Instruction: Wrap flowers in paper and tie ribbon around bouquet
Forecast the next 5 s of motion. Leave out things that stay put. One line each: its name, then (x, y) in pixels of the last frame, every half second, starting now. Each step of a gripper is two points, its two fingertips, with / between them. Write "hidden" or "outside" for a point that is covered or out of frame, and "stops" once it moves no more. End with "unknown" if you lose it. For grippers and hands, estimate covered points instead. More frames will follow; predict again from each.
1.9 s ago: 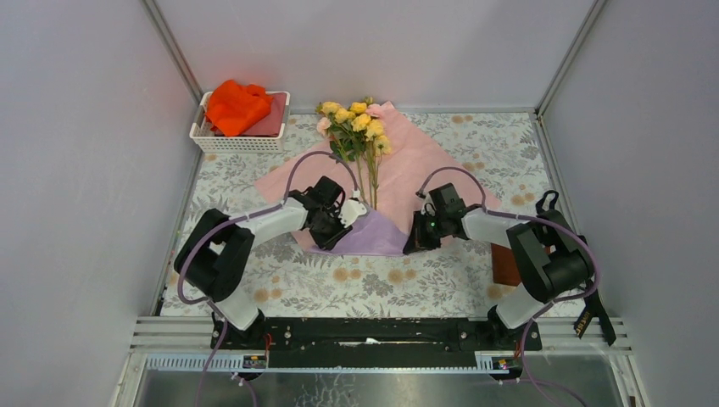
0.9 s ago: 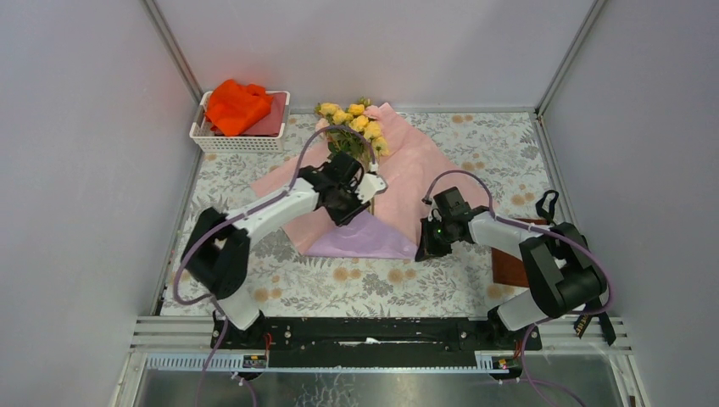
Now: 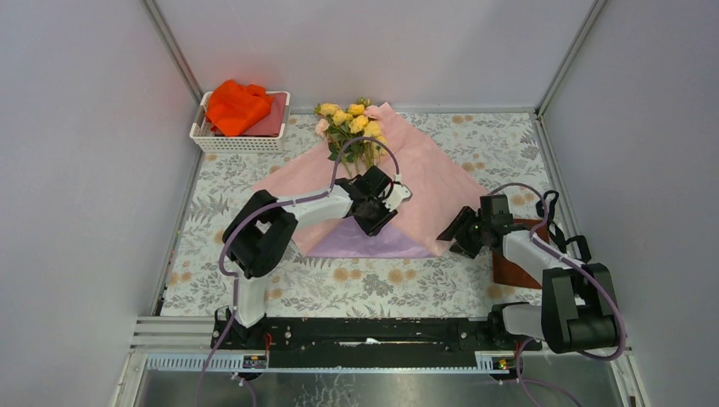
pink and purple wrapping paper: (373, 190) (373, 190) (364, 188) (355, 188) (346, 188) stops
robot's left gripper: (372, 227)/(378, 235) (372, 225)/(378, 233) (375, 224)/(381, 231) (377, 222)/(383, 228) (377, 220)/(384, 223) (364, 211)/(378, 216) (339, 182)/(356, 188) (339, 182)/(358, 186) (335, 194)/(356, 196) (355, 191)/(355, 191) (329, 184)/(329, 184)
robot's right gripper: (438, 237)/(451, 249) (446, 238)/(446, 238) (438, 211)/(438, 211) (415, 207)/(415, 207) (382, 221)/(382, 221) (382, 233)/(382, 233) (380, 231)/(380, 231) (380, 231)/(380, 231) (380, 231)/(380, 231) (381, 231)/(381, 231) (382, 237)/(391, 235)

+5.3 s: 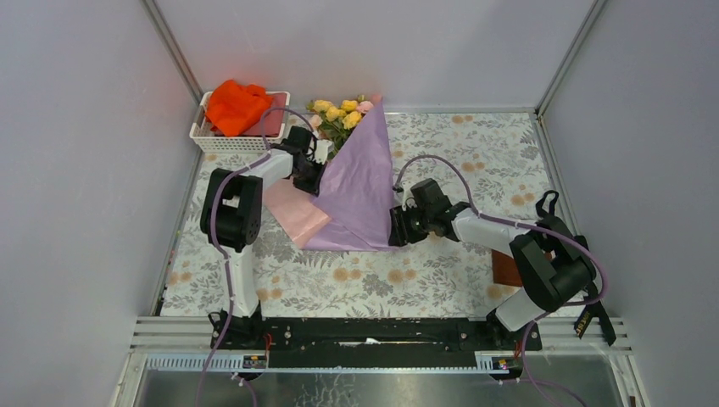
robot's left gripper: (317, 194)/(317, 194) (315, 195)/(315, 195) (308, 196)/(308, 196) (307, 196)/(307, 196) (307, 195)/(307, 195) (307, 195)/(307, 195) (307, 192)/(307, 192) (334, 186)/(344, 196) (344, 222)/(349, 231) stops
robot's right gripper: (388, 243)/(399, 239) (379, 222)/(383, 221) (380, 236)/(383, 236) (372, 179)/(373, 179) (387, 149)/(395, 153) (372, 208)/(375, 208) (370, 251)/(370, 251) (369, 250)/(369, 250) (369, 249)/(369, 249) (378, 203)/(378, 203) (383, 156)/(383, 156)

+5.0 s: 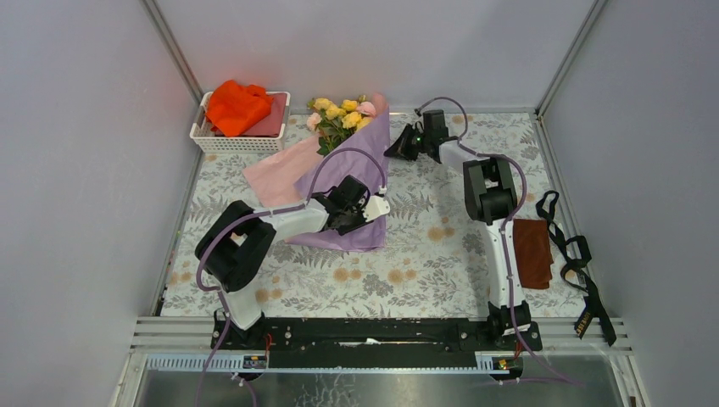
pink and purple wrapping paper: (331, 184) (331, 184) (331, 184) (331, 184) (330, 184) (325, 182) (325, 182) (325, 182) (327, 181) (337, 178) (352, 177)
robot's left gripper: (346, 219)/(349, 228) (346, 219)/(350, 228) (344, 219)/(349, 230) (256, 188)/(281, 186) (269, 234)/(290, 222) (285, 247)/(305, 231) (294, 247)/(311, 231) (290, 242)/(299, 234) (292, 236)/(292, 236) (318, 212)/(318, 212) (350, 217)/(350, 217)
robot's right gripper: (385, 152)/(385, 152) (391, 172)/(391, 172) (373, 240)/(373, 240) (373, 241)/(373, 241) (370, 241)/(371, 241) (350, 235)/(350, 235) stops

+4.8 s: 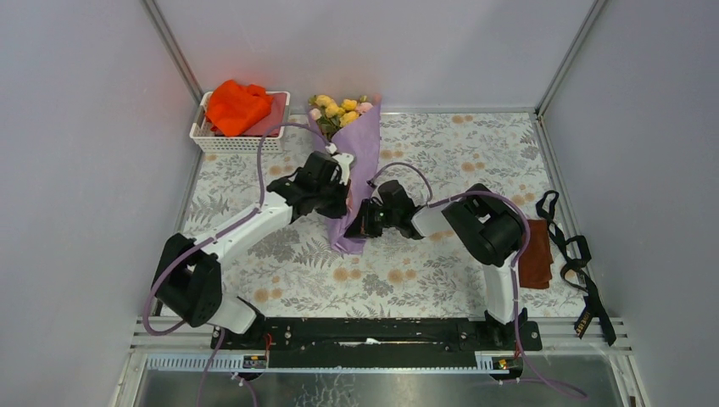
pink and purple wrapping paper: (348, 175) (358, 180) (364, 184) (365, 184) (363, 182) (356, 179) (358, 181) stops
robot's left gripper: (346, 212)/(346, 212) (368, 230)/(368, 230) (359, 245)/(359, 245) (357, 239)/(357, 239) (357, 240)/(357, 240) (358, 236)/(358, 236) (361, 244)/(361, 244) (363, 240)/(363, 240) (363, 241)/(363, 241) (362, 242)/(363, 246) (369, 227)/(369, 231)
robot's right gripper: (345, 236)/(345, 236) (347, 237)/(347, 237) (368, 238)/(369, 239) (378, 226)/(386, 231) (378, 223)/(385, 226) (367, 199)/(367, 199) (357, 201)/(357, 201) (390, 183)/(399, 188) (378, 181)/(392, 186) (373, 188)/(373, 188) (378, 193)/(378, 193)

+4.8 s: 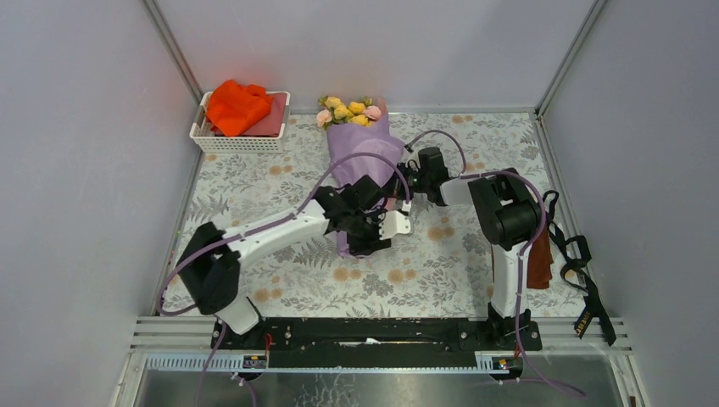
yellow and pink flowers: (352, 139) (352, 139) (352, 141) (346, 142) (346, 151) (355, 163) stops
pink and purple wrapping paper: (362, 180) (363, 181) (363, 182) (357, 184) (358, 192) (367, 207) (372, 214) stops
robot's left gripper: (369, 240)/(369, 255) (366, 227)/(367, 231) (371, 241)/(372, 250) (371, 240)/(372, 250) (368, 241)/(369, 257) (360, 209)/(369, 230) (342, 194)/(362, 213) (377, 223)/(383, 246) stops
robot's right gripper: (377, 194)/(377, 194) (377, 191)/(377, 191) (376, 191)/(385, 195) (366, 177)/(379, 183) (368, 192)/(368, 192) (385, 216)/(385, 216) (386, 215)/(386, 215) (387, 207)/(395, 210) (523, 161)/(539, 173) (547, 203)/(561, 215) (544, 194)/(556, 203)

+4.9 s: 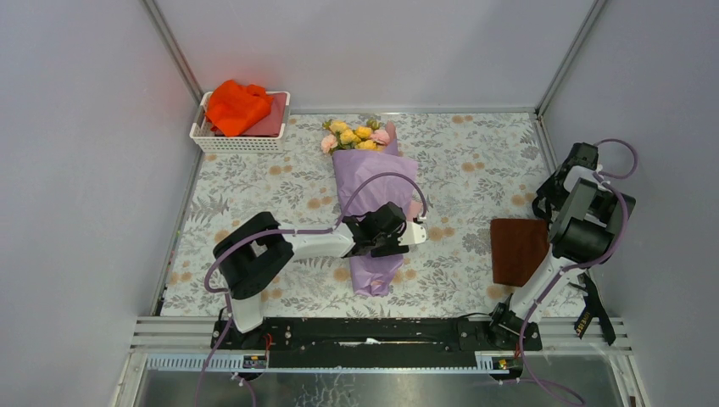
black ribbon: (577, 265) (576, 263) (571, 236) (575, 84) (519, 139) (471, 197) (466, 192) (465, 191) (464, 193) (462, 196) (460, 199)
robot's right gripper: (543, 198)/(555, 208) (538, 188)/(549, 197) (545, 167)/(545, 167) outside (507, 142)/(507, 142) (424, 177)/(424, 177) (442, 156)/(461, 161) (435, 210)/(455, 214) (415, 243)/(421, 245) (408, 197)/(429, 208) (387, 192)/(404, 204)

